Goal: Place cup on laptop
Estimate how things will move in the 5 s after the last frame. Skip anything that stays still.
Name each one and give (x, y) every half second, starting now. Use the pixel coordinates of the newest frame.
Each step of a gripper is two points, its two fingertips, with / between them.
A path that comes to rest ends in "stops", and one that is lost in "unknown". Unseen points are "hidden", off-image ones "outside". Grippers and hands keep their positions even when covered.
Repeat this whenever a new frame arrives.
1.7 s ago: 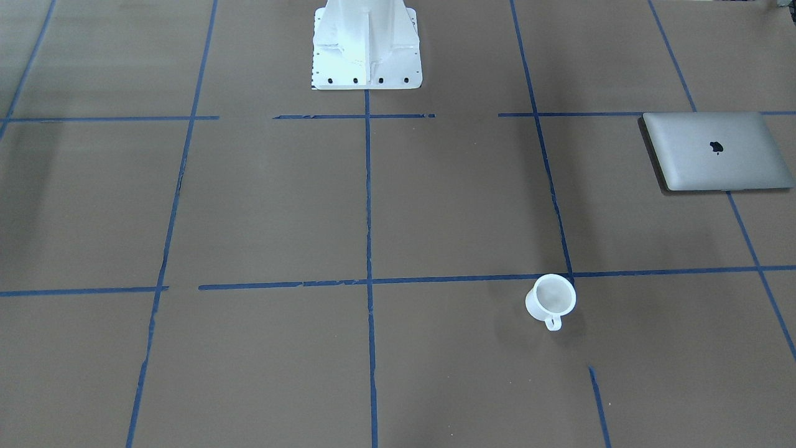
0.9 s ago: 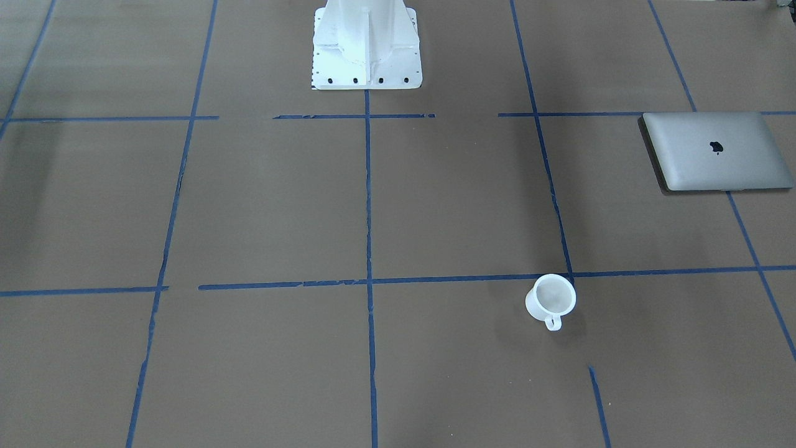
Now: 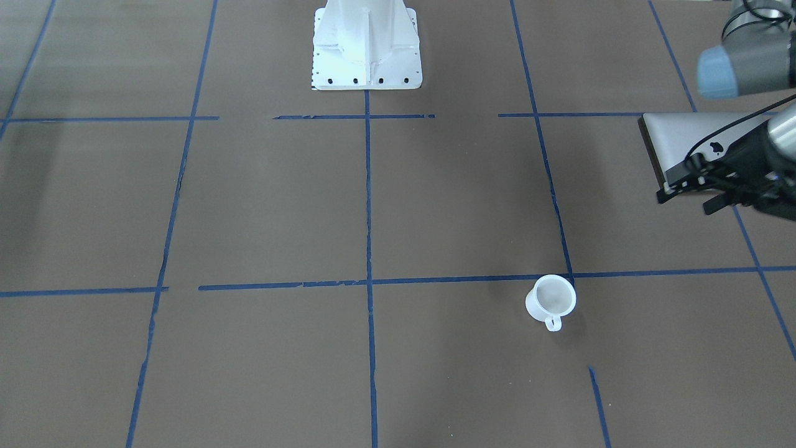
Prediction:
white cup with handle: (551, 300) (551, 300) (552, 300) (556, 299) (560, 298) (588, 273) (645, 218) (703, 164) (735, 142) (760, 131) (751, 133)
robot's left gripper: (662, 237)/(617, 229) (601, 309)/(552, 308) (578, 323)/(533, 323) (563, 325)/(536, 325) (561, 330)/(552, 330) (632, 267)/(624, 266) (672, 223)/(664, 222) (720, 181)/(712, 180) (767, 153)/(759, 152) (771, 157)/(764, 157) (765, 165)/(758, 165)

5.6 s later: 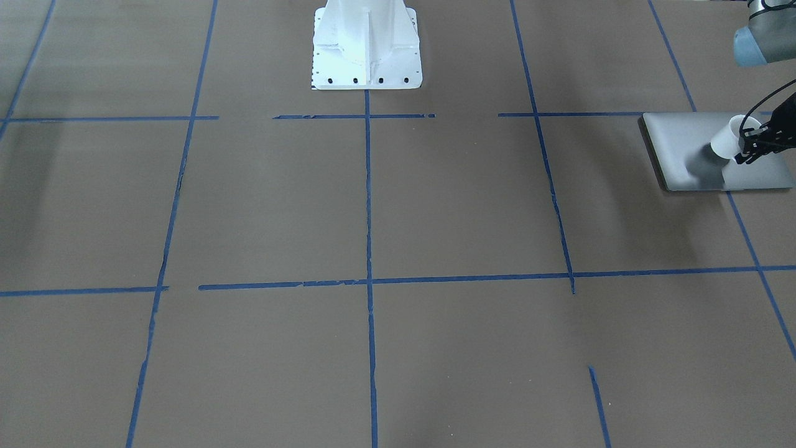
robot's left gripper: (742, 163)/(736, 163) (736, 162)/(730, 161) (739, 162)/(724, 161) (755, 158)/(716, 155) outside/(789, 130) outside stops

